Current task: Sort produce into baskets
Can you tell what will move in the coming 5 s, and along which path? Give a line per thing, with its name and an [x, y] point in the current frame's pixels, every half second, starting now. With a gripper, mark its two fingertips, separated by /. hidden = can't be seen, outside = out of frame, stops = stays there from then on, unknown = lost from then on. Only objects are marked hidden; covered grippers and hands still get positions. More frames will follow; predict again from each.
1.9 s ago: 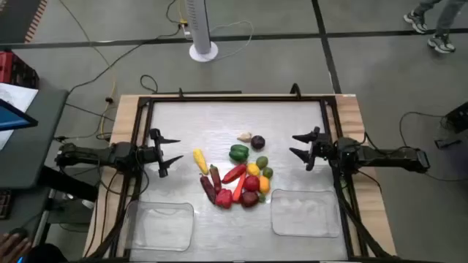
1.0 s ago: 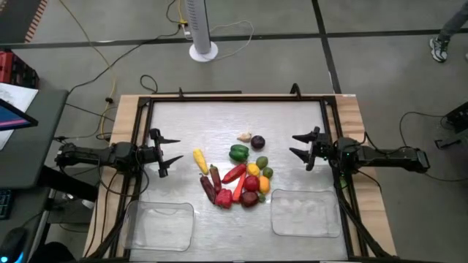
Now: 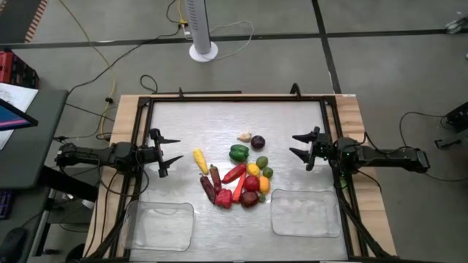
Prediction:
dark purple onion: [258, 142] [258, 142] [258, 142] [258, 142] [258, 142] [258, 142] [258, 142] [259, 141] [263, 141] [268, 146] [278, 167]
robot's left gripper: [181, 142]/[184, 156] [181, 143]/[184, 156] [181, 143]/[184, 156] [182, 144]/[183, 155] [182, 144]/[183, 155] [178, 150]/[174, 161] [175, 135]/[175, 146] [171, 130]/[172, 144] [176, 131]/[179, 143] [187, 132]/[191, 144] [194, 137]/[197, 151]
robot's right gripper: [289, 149]/[292, 137] [289, 149]/[292, 137] [289, 149]/[292, 137] [289, 149]/[292, 137] [292, 144]/[295, 132] [288, 137]/[291, 127] [266, 145]/[270, 131] [256, 144]/[260, 128] [257, 148]/[260, 135] [259, 146]/[263, 135] [271, 176]/[268, 162]

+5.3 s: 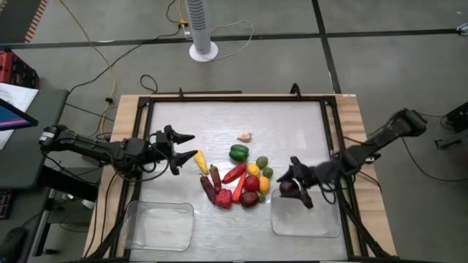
dark purple onion: [289, 188] [292, 200] [284, 204] [284, 204] [284, 204] [284, 204] [284, 204] [284, 204] [283, 204] stops
green bell pepper: [239, 153] [239, 153] [239, 153] [239, 153] [240, 152] [242, 151] [257, 158] [283, 183] [294, 199] [297, 205] [301, 211]
robot's left gripper: [195, 137]/[198, 151] [195, 137]/[198, 150] [194, 135]/[198, 149] [194, 133]/[198, 146] [194, 134]/[199, 148] [195, 135]/[199, 148] [195, 136]/[199, 149] [200, 138]/[204, 150] [218, 142]/[223, 156] [220, 142]/[225, 157] [223, 135]/[227, 149]
robot's right gripper: [280, 196]/[277, 182] [285, 206]/[285, 190] [276, 186]/[280, 168] [251, 164]/[255, 147] [235, 161]/[238, 143] [237, 158]/[240, 143] [249, 159]/[253, 144] [282, 193]/[284, 175] [290, 208]/[292, 190] [296, 213]/[296, 195] [289, 198]/[290, 179]

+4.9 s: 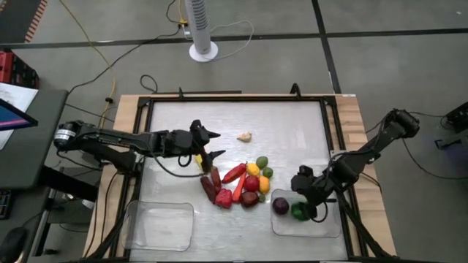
garlic bulb: [245, 137] [245, 137] [245, 137] [245, 137] [245, 137] [245, 137] [245, 137] [247, 138] [255, 146] [268, 159] [289, 188]
robot's left gripper: [221, 135]/[225, 150] [236, 134]/[240, 148] [245, 131]/[248, 144] [246, 130]/[249, 143] [247, 121]/[250, 135] [226, 135]/[231, 148] [223, 138]/[228, 153] [221, 139]/[226, 153] [219, 137]/[225, 152] [220, 132]/[226, 147] [220, 130]/[226, 145]
robot's right gripper: [292, 206]/[292, 187] [284, 175]/[287, 157] [278, 160]/[283, 144] [278, 164]/[282, 148] [278, 163]/[283, 148] [266, 153]/[271, 139] [245, 145]/[250, 132] [244, 140]/[248, 128] [247, 141]/[250, 132] [265, 167]/[266, 157] [288, 196]/[289, 185]

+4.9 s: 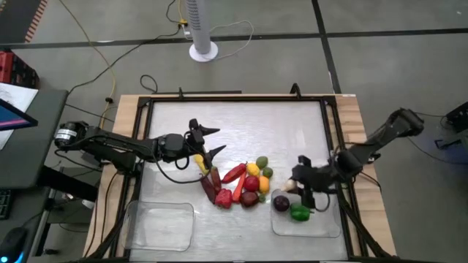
garlic bulb: [289, 186] [289, 196] stops
robot's left gripper: [220, 130]/[226, 145] [221, 130]/[227, 145] [221, 130]/[227, 145] [221, 130]/[226, 145] [220, 131]/[226, 146] [220, 131]/[226, 146] [220, 133]/[226, 148] [220, 133]/[226, 148] [220, 133]/[226, 148] [220, 133]/[225, 148] [229, 150]/[228, 166]
robot's right gripper: [287, 192]/[287, 182] [288, 202]/[289, 190] [283, 194]/[284, 180] [264, 172]/[269, 157] [263, 176]/[265, 159] [265, 170]/[269, 154] [268, 176]/[272, 160] [270, 176]/[274, 163] [270, 172]/[273, 163] [275, 167]/[278, 157] [266, 185]/[268, 173]

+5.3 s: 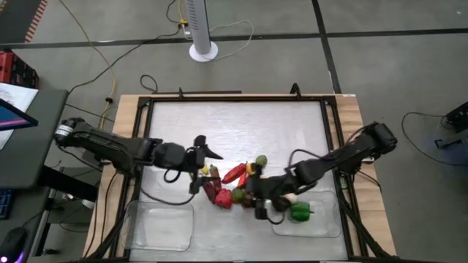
green lime: [238, 194] [206, 209] [190, 212] [177, 216] [163, 220] [150, 225] stops
bright red chili pepper: [234, 173] [234, 173] [234, 173] [234, 173] [234, 173] [234, 173] [234, 173] [235, 172] [241, 164] [247, 164] [254, 163]
robot's left gripper: [222, 159]/[220, 177] [193, 153]/[196, 171] [190, 153]/[192, 170] [191, 150]/[195, 167] [202, 153]/[205, 169] [230, 159]/[232, 173] [234, 165]/[237, 178] [233, 167]/[235, 173] [241, 161]/[242, 167] [255, 161]/[254, 167] [258, 159]/[258, 165]
robot's right gripper: [238, 200]/[238, 188] [207, 215]/[204, 203] [191, 218]/[188, 205] [201, 210]/[196, 192] [239, 182]/[239, 166] [267, 164]/[270, 149] [269, 162]/[272, 147] [268, 162]/[272, 147] [269, 167]/[271, 151] [261, 166]/[264, 151] [261, 167]/[263, 153]

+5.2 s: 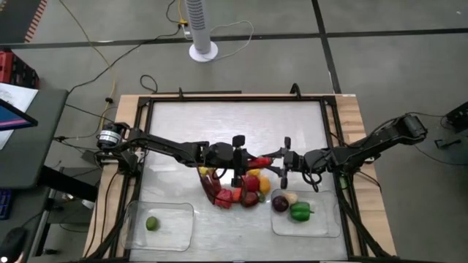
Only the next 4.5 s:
bright red chili pepper: [257, 163] [268, 176] [280, 188] [284, 198] [287, 207] [291, 216] stops
robot's left gripper: [258, 160]/[258, 166] [256, 153]/[257, 165] [241, 145]/[243, 161] [237, 147]/[239, 161] [241, 167]/[242, 181] [232, 190]/[231, 204] [224, 191]/[224, 206] [227, 190]/[230, 204] [228, 191]/[230, 207] [225, 188]/[226, 201]
robot's right gripper: [261, 165]/[263, 155] [262, 165]/[263, 156] [285, 189]/[283, 180] [295, 198]/[294, 188] [291, 184]/[291, 169] [282, 166]/[287, 151] [274, 172]/[278, 157] stops

